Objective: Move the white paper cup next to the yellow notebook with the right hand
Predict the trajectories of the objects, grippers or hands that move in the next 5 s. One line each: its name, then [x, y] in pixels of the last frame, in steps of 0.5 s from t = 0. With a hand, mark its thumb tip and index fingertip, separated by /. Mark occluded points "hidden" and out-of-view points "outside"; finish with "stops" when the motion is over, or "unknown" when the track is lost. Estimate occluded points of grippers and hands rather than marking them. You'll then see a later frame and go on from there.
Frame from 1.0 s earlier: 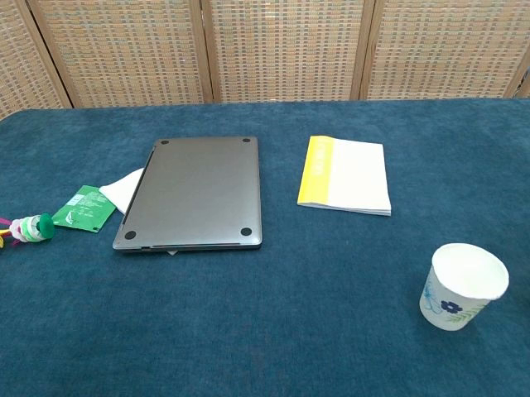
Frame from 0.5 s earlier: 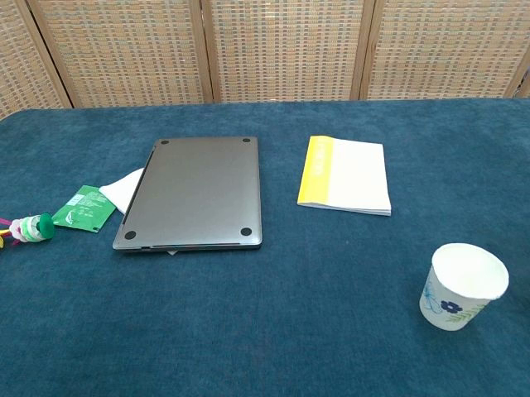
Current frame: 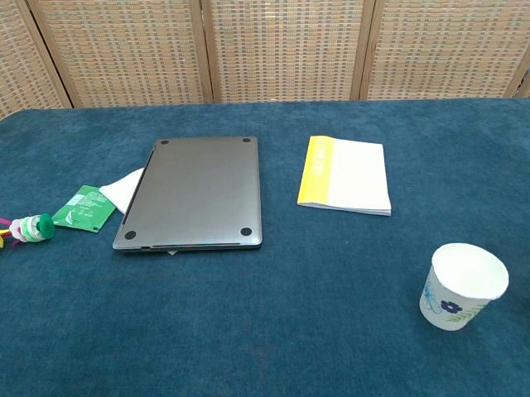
white floral paper cup: [461, 285] [461, 285] [461, 285] [461, 285] [459, 284] [436, 255] [399, 210] [394, 204] [410, 209] [435, 216] [435, 216]
right robot hand: outside [528, 269]/[473, 166] [499, 318]/[432, 220] [479, 315]/[428, 239] [463, 308]/[430, 249] [440, 273]/[419, 224] [404, 220]/[392, 177] [397, 210]/[391, 171] [417, 216]/[409, 175] [452, 227]/[436, 173] [431, 240]/[413, 181]

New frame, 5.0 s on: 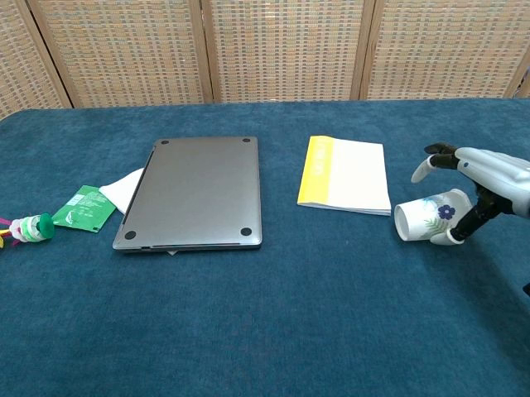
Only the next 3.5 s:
white floral paper cup: [435, 216] [435, 217] [436, 220] [417, 205] [404, 196] [400, 209] [411, 221] [428, 217]
right robot hand: [431, 240]/[413, 181] [418, 244]/[405, 198] [414, 243]/[406, 207] [389, 219]/[390, 182] [379, 197]/[382, 165] [378, 207]/[385, 177] [399, 218]/[402, 187] [426, 221]/[424, 182]

